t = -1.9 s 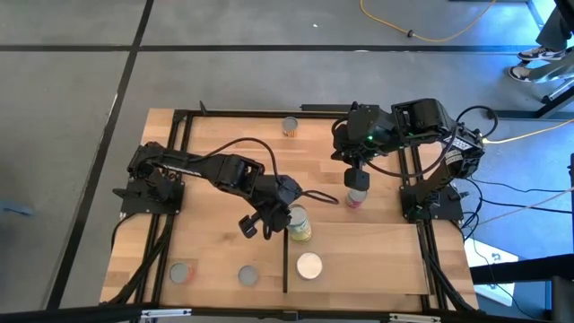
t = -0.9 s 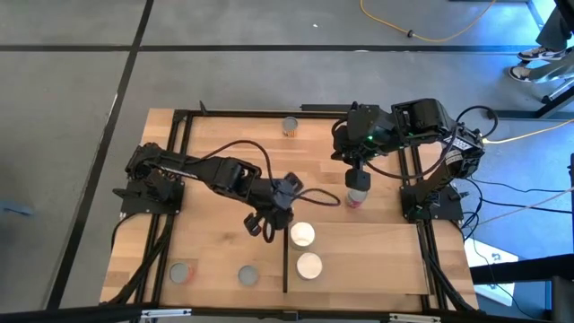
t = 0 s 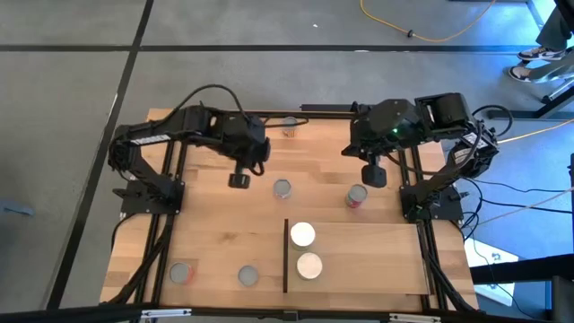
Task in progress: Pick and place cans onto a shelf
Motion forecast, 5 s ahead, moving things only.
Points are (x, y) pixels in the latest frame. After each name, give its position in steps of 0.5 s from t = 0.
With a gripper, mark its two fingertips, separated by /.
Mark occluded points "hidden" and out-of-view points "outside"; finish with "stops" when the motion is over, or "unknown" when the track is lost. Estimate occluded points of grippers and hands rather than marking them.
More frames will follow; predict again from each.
pink and teal can: (356, 196) (356, 196) (356, 196) (356, 196) (356, 196) (356, 196) (356, 196) (355, 193) (351, 188) (352, 198) (353, 212)
robot's left gripper: (262, 162)/(262, 162) (245, 154)/(245, 154) (234, 136)/(234, 136) (233, 124)/(233, 124) (241, 126)/(241, 126) stops
robot's right gripper: (343, 154)/(343, 154) (359, 155)/(359, 154) (374, 168)/(374, 167) (366, 175)/(370, 172) (363, 184)/(366, 180) (362, 190)/(365, 186) (359, 186)/(361, 182) (361, 192)/(363, 189) (353, 185)/(354, 184) (354, 167)/(354, 167) (361, 197)/(361, 196)

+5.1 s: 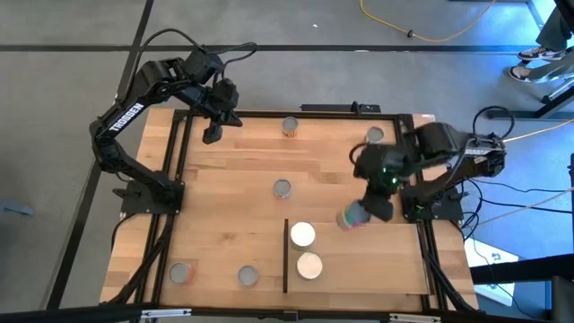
pink and teal can: (353, 215) (349, 249) (345, 264) (341, 266) (338, 267) stops
robot's left gripper: (242, 125)/(242, 125) (244, 132)/(244, 132) (245, 136)/(245, 136) (245, 136)/(245, 136) (245, 136)/(245, 136) (245, 136)/(245, 136) (245, 136)/(245, 136) (245, 137)/(245, 137) (254, 132)/(254, 132) (252, 120)/(252, 120) (251, 113)/(251, 113)
robot's right gripper: (363, 207)/(363, 206) (355, 246)/(355, 246) (344, 254)/(344, 254) (339, 252)/(338, 249) (338, 255)/(338, 252) (338, 255)/(337, 252) (339, 227)/(339, 224) (339, 176)/(340, 173) (360, 143)/(362, 142) (363, 135)/(366, 133) (367, 139)/(368, 139)

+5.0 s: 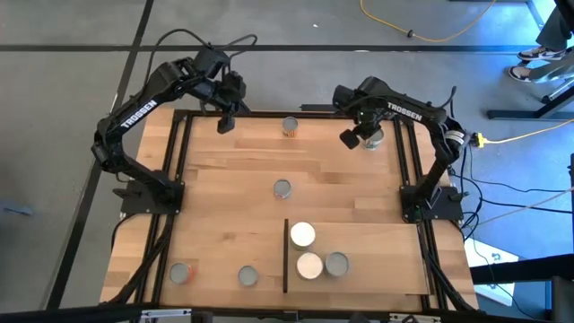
white and green can: (373, 138) (373, 138) (373, 138) (373, 138) (373, 138) (369, 132) (359, 139) (349, 174) (340, 209) (334, 230) (336, 230)
robot's left gripper: (251, 113)/(251, 113) (252, 111)/(252, 111) (254, 109)/(254, 109) (254, 109)/(254, 109) (254, 108)/(254, 108) (255, 108)/(255, 108) (254, 110)/(254, 110) (251, 128)/(251, 128) (253, 136)/(253, 136) stops
robot's right gripper: (367, 139)/(368, 139) (364, 144)/(368, 141) (367, 141)/(371, 137) (367, 139)/(371, 135) (370, 145)/(374, 141) (369, 136)/(369, 135) (342, 134)/(342, 133) (330, 180)/(330, 179) (341, 221)/(341, 220) (343, 232)/(343, 230) (346, 235)/(346, 232)

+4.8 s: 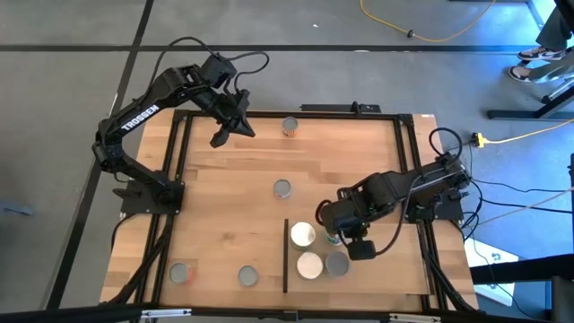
robot's left gripper: (254, 135)/(254, 135) (254, 135)/(254, 135) (254, 135)/(254, 135) (254, 135)/(254, 135) (253, 137)/(253, 137) (251, 139)/(251, 139) (250, 139)/(250, 139) (250, 139)/(250, 139) (250, 139)/(250, 139) (243, 148)/(243, 148) (220, 171)/(220, 171)
robot's right gripper: (346, 234)/(346, 232) (344, 237)/(344, 232) (338, 223)/(338, 223) (338, 208)/(338, 208) (337, 206)/(337, 206) (352, 192)/(352, 192) (360, 206)/(360, 206) (347, 215)/(347, 215) (340, 220)/(340, 220) (348, 204)/(348, 204) (347, 193)/(347, 193)

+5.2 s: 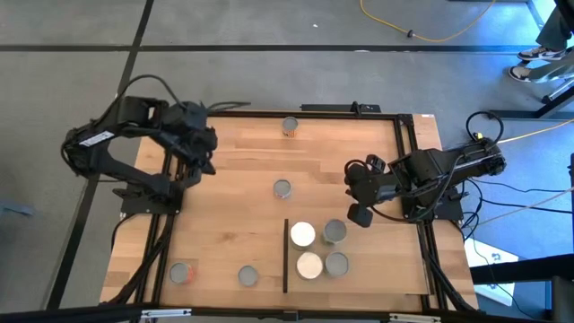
red can with grey lid: (182, 273) (182, 273) (182, 273) (182, 273) (182, 273) (182, 273) (182, 273) (182, 272) (191, 264) (213, 226) (249, 164)
robot's left gripper: (215, 173)/(215, 173) (200, 202)/(200, 206) (184, 234)/(182, 238) (184, 254)/(182, 258) (185, 255)/(184, 258) (183, 260)/(181, 264) (183, 262)/(182, 265) (185, 262)/(183, 265) (190, 259)/(190, 259) (214, 217)/(214, 217) (244, 145)/(244, 145)

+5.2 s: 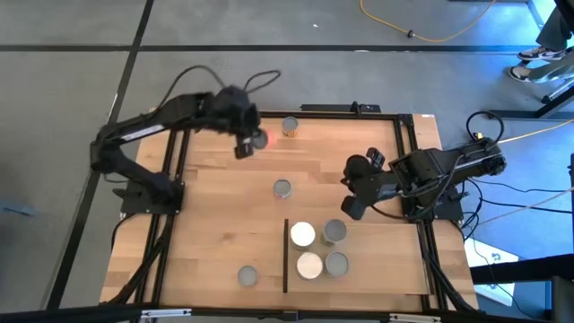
red can with grey lid: (263, 139) (282, 150) (294, 160) (293, 168) stops
robot's left gripper: (259, 129)/(259, 129) (293, 138)/(293, 138) (293, 155)/(293, 155) (294, 159)/(293, 161) (296, 148)/(295, 151) (283, 124)/(283, 124) (242, 138)/(242, 138) (241, 140)/(241, 140) (241, 140)/(241, 140) (240, 135)/(240, 135) (240, 135)/(240, 135)
robot's right gripper: (342, 182)/(342, 181) (344, 158)/(344, 157) (346, 153)/(346, 153) (345, 156)/(346, 156) (345, 155)/(346, 154) (337, 147)/(337, 147) (323, 155)/(323, 155) (305, 156)/(305, 155) (303, 164)/(301, 160) (299, 172)/(297, 168) (298, 174)/(296, 172)

